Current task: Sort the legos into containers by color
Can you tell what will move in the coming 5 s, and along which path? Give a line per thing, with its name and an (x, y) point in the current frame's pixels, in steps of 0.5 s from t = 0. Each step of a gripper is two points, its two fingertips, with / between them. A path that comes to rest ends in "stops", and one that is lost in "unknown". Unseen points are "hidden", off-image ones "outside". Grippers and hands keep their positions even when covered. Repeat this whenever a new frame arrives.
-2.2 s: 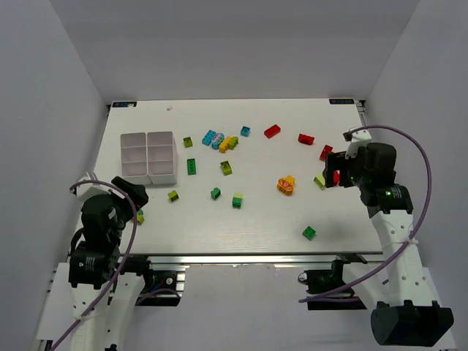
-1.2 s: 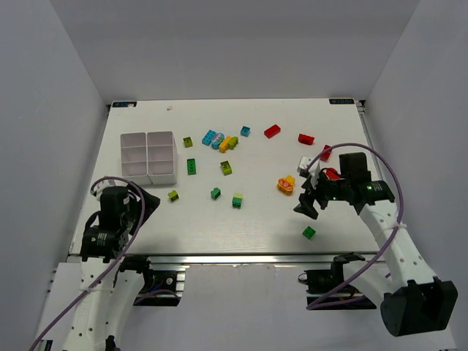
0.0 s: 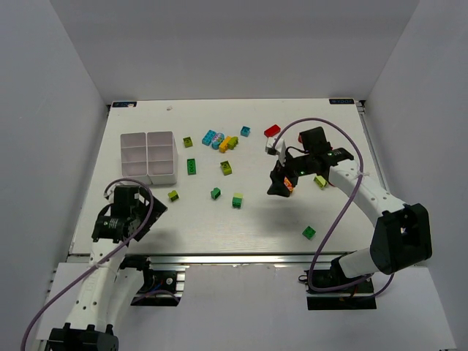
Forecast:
long lime brick: hidden hidden (136, 218) (136, 218) (136, 218) (137, 215) (145, 207) (172, 193) (204, 181) (220, 174) (224, 173)
green sloped brick: hidden hidden (138, 213) (138, 213) (138, 213) (139, 210) (147, 201) (174, 186) (207, 174) (222, 168) (225, 166)
robot's left gripper: (149, 227)/(165, 209) (149, 231)/(166, 213) (127, 226)/(144, 207) (125, 221)/(140, 203) (128, 218)/(139, 204) (130, 216)/(138, 207) (137, 200)/(144, 189) (162, 188)/(167, 178) (202, 170)/(208, 162) (218, 167)/(224, 158) (223, 167)/(228, 158)
robot's right gripper: (267, 192)/(272, 174) (265, 195)/(269, 177) (264, 194)/(269, 176) (263, 193)/(268, 175) (263, 193)/(268, 175) (264, 193)/(269, 175) (262, 190)/(266, 176) (246, 191)/(250, 182) (241, 178)/(248, 171) (238, 168)/(247, 163) (228, 174)/(239, 167)

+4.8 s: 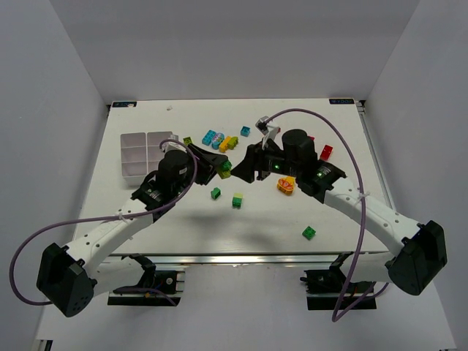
long lime brick: (223, 172) (224, 173) (226, 175) (226, 175) (224, 174) (228, 166) (237, 154) (246, 141) stops
green sloped brick: (225, 166) hidden hidden hidden hidden hidden hidden (252, 132) stops
robot's left gripper: (221, 165)/(226, 156) (225, 168)/(230, 159) (226, 169)/(231, 160) (225, 169)/(230, 160) (224, 168)/(229, 159) (218, 167)/(225, 154) (209, 163)/(217, 151) (241, 158)/(248, 154) (248, 152)/(252, 149) (251, 150)/(253, 148) (254, 148)/(254, 146)
robot's right gripper: (231, 171)/(241, 165) (226, 173)/(237, 166) (225, 171)/(235, 166) (225, 169)/(232, 166) (223, 169)/(230, 166) (224, 166)/(230, 163) (247, 147)/(253, 147) (253, 135)/(256, 137) stops

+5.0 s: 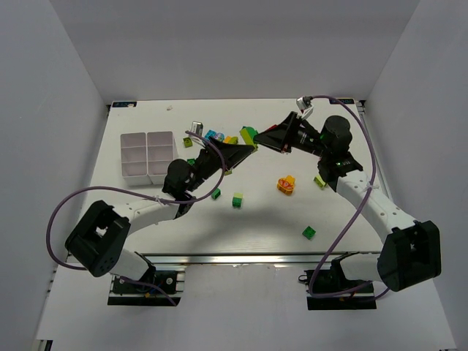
long lime brick: (248, 140) (231, 143) (170, 125) (146, 146) (137, 154) (143, 136) (137, 136) (134, 143) (134, 143) (136, 148) (138, 152)
green sloped brick: (252, 135) (261, 129) (246, 126) (216, 147) (217, 146) (220, 150) (222, 149) (222, 148) (223, 149) (225, 147) (227, 146)
robot's left gripper: (254, 148)/(254, 146) (235, 152)/(235, 150) (177, 136)/(183, 130) (147, 160)/(155, 154) (136, 162)/(141, 154) (147, 142)/(149, 134) (141, 140)/(140, 132) (140, 149)/(136, 140) (138, 145)/(133, 137) (141, 150)/(136, 143) (143, 154)/(136, 144)
robot's right gripper: (253, 136)/(255, 139) (262, 131)/(263, 133) (250, 129)/(254, 126) (217, 154)/(220, 147) (218, 152)/(221, 144) (221, 156)/(224, 148) (224, 156)/(228, 148) (223, 154)/(227, 147) (225, 155)/(229, 148) (227, 155)/(231, 148) (228, 153)/(232, 146)

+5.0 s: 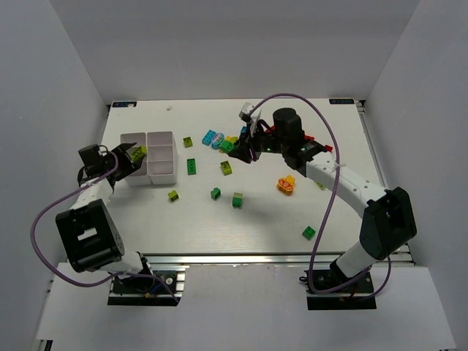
green sloped brick: (227, 146) (220, 156) (208, 169) (198, 176) (195, 178) (195, 178) (197, 175) (148, 143) (129, 137) (126, 134) (129, 137)
robot's left gripper: (143, 155)/(135, 144) (142, 152)/(138, 143) (165, 160)/(171, 146) (182, 172)/(188, 163) (196, 173)/(200, 168) (198, 174)/(200, 171) (199, 172)/(201, 169) (146, 140)/(149, 136) (121, 140)/(125, 134) stops
robot's right gripper: (228, 153)/(232, 146) (227, 158)/(230, 150) (209, 174)/(208, 165) (202, 182)/(201, 173) (199, 183)/(198, 175) (199, 182)/(199, 174) (202, 184)/(203, 164) (223, 174)/(228, 158) (240, 162)/(240, 162) (243, 162)/(243, 162) (244, 161)/(244, 161)

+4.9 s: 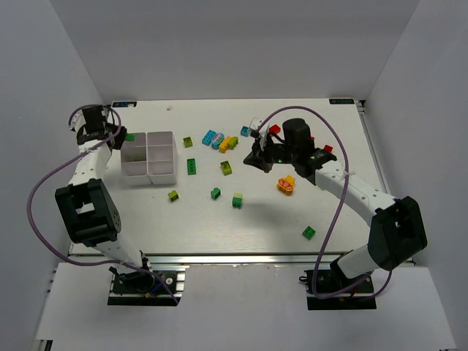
small green brick: (216, 193) (216, 193) (216, 193) (216, 193) (216, 193) (216, 193) (216, 193) hidden hidden hidden (132, 135)
robot's left gripper: (122, 139)/(124, 133) (124, 141)/(127, 132) (125, 141)/(128, 131) (142, 160)/(150, 149) (201, 191)/(215, 188) (208, 181)/(221, 185) (211, 186)/(222, 191) (211, 192)/(216, 194) (195, 163)/(201, 163) (127, 140)/(130, 134) (131, 137)/(133, 132)
robot's right gripper: (244, 161)/(244, 161) (244, 161)/(244, 161) (242, 170)/(245, 162) (248, 198)/(247, 179) (253, 197)/(251, 180) (269, 187)/(271, 174) (272, 185)/(275, 171) (271, 184)/(274, 170) (272, 179)/(273, 176) stops

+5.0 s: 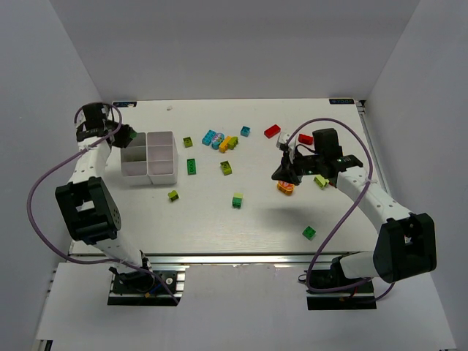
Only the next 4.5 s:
green square brick: (309, 233) (309, 233) (309, 233) (309, 233) (309, 233) (286, 210) (262, 187) (245, 178) (244, 172) (243, 172)
robot's left gripper: (131, 137)/(133, 131) (132, 142)/(135, 132) (134, 142)/(139, 131) (174, 163)/(184, 156) (174, 178)/(183, 170) (182, 181)/(190, 173) (223, 185)/(227, 182) (240, 181)/(241, 178) (239, 176)/(238, 174) (238, 174)/(235, 172)
robot's right gripper: (272, 177)/(272, 176) (271, 178)/(273, 173) (278, 189)/(284, 176) (301, 226)/(310, 208) (305, 236)/(314, 222) (303, 231)/(307, 224) (260, 193)/(260, 183) (241, 184)/(241, 173) (240, 178)/(241, 167) (241, 175)/(243, 164)

